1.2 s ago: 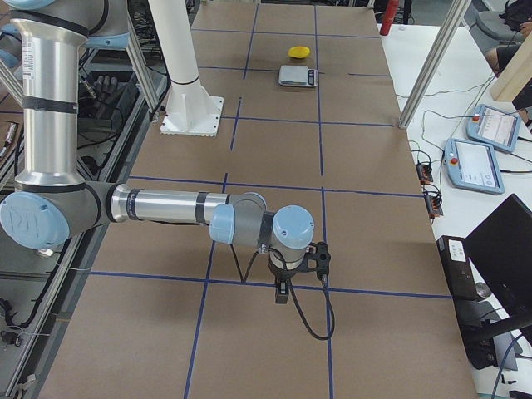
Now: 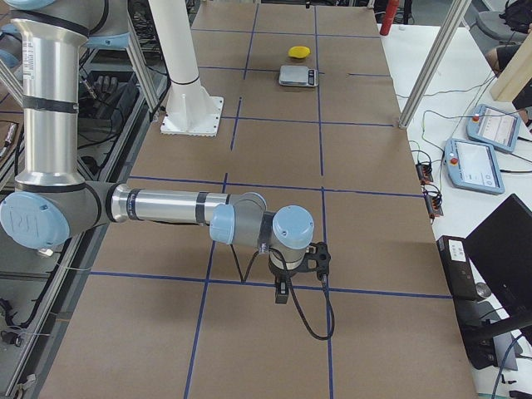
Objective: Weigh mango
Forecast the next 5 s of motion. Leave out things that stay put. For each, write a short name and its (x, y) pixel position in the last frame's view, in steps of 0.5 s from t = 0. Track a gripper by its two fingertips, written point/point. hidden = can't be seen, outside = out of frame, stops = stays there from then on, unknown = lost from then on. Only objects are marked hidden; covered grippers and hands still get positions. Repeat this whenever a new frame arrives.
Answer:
yellow mango: (299, 52) (299, 52) (299, 53) (298, 53) (298, 54) (299, 49) (300, 40) (300, 45) (300, 57) (300, 67) (300, 67)
right gripper: (308, 8)/(308, 3) (303, 35)/(303, 29) (302, 52)/(302, 45) (302, 59)/(302, 52) (301, 58)/(301, 52) (301, 53)/(301, 48) (303, 45)/(303, 39) (303, 49)/(303, 44) (303, 62)/(303, 56) (304, 69)/(304, 63) (309, 51)/(309, 45)

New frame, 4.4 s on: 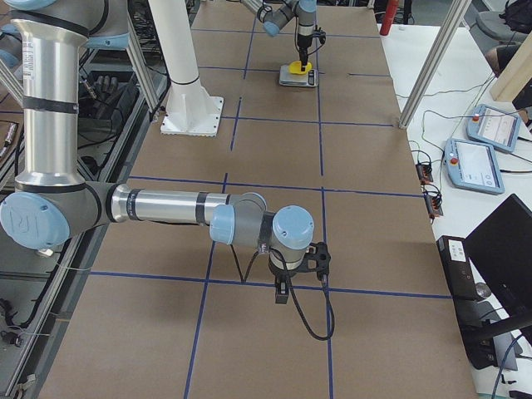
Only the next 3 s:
right gripper: (303, 72)/(303, 66) (308, 54)/(308, 48) (311, 43)/(311, 37) outside outside outside outside

